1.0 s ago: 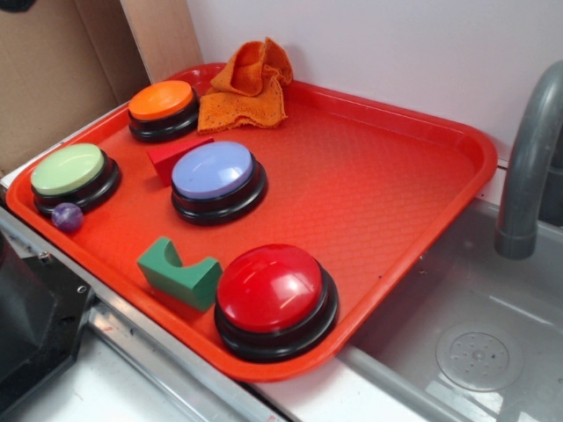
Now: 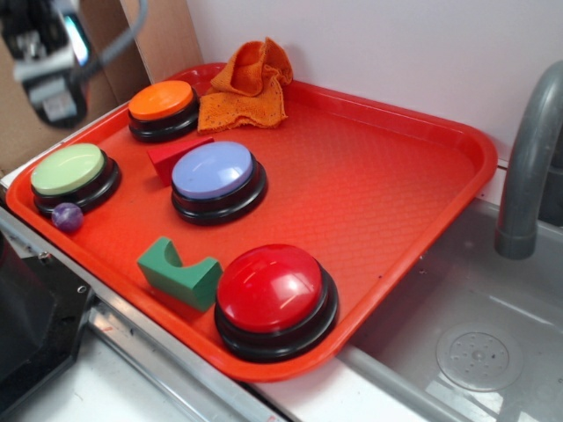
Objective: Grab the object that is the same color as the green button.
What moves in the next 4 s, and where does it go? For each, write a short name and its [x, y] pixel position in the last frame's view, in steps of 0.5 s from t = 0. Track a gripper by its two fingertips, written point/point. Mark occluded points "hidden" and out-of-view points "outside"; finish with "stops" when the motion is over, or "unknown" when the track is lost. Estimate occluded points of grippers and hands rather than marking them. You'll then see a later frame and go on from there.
green arch block: [179, 274] [179, 274] [179, 274] [179, 274] [184, 269] [196, 256] [210, 244] [216, 238] [191, 203]
robot's right gripper: [92, 68]/[94, 110] [168, 150]/[140, 207] [225, 204]/[173, 261] [230, 229]/[176, 281] [226, 243]/[175, 291] [236, 235]/[187, 283] [263, 231]/[216, 271] [265, 234]/[223, 269] [244, 188]/[210, 224]

